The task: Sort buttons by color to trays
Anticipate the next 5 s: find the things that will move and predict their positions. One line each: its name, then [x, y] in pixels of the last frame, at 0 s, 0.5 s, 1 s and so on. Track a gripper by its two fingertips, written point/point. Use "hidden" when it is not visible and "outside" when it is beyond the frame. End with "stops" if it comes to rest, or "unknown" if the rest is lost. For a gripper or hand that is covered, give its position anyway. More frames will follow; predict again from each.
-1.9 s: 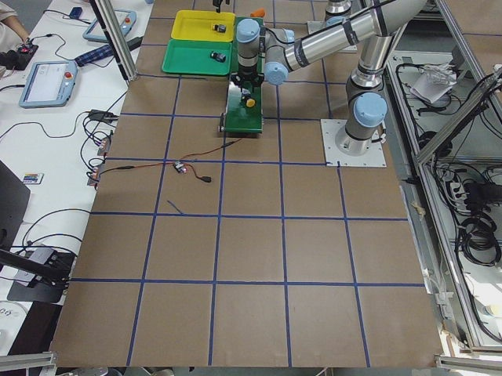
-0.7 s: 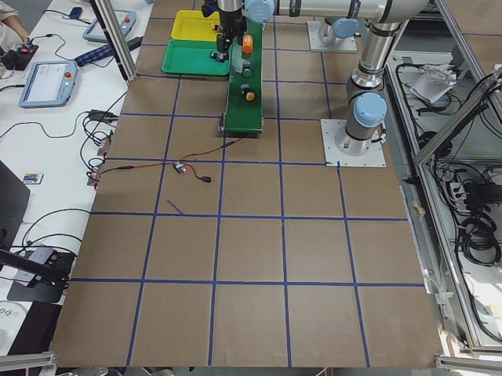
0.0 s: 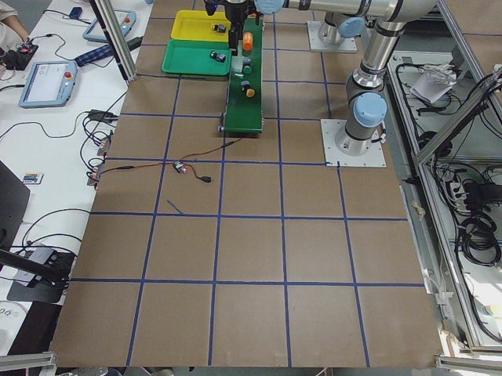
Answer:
yellow push button: [248, 89] [248, 87] [248, 84] [248, 82] [249, 80] [249, 77] [249, 75] [249, 72] [249, 70] [249, 67] [249, 65]
green push button: [246, 67] [246, 64] [246, 62] [246, 60] [240, 55] [228, 46] [216, 47] [205, 58] stops
orange cylinder: [248, 41] [248, 39] [248, 37] hidden hidden [248, 30] [248, 29] [249, 27] [249, 25] stops
robot's right gripper: [242, 31]/[257, 26] [237, 45]/[253, 41] [237, 55]/[253, 50] [238, 59]/[253, 54] [242, 59]/[249, 56] [230, 48]/[237, 46] [208, 46]/[213, 43] [198, 54]/[203, 51] [206, 43]/[217, 35] [226, 33]/[239, 28] [235, 47]/[249, 41]

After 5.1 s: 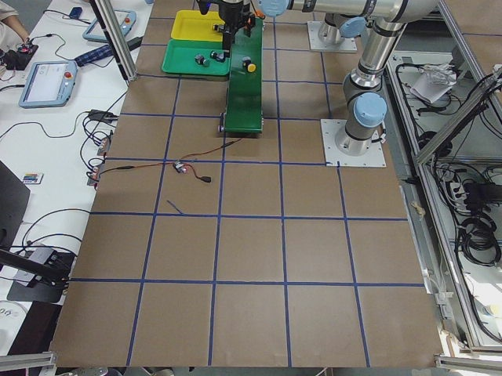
yellow push button: [249, 64] [249, 62] [248, 58] [234, 39] [221, 22] [215, 21] [211, 21] [211, 25] [212, 29] stops
robot's right gripper: [236, 50]/[250, 44] [239, 59]/[253, 52] [243, 60]/[253, 55] [236, 49]/[242, 46] [218, 23]/[223, 19] [208, 17]/[211, 13] [207, 18]/[212, 10] outside outside outside outside

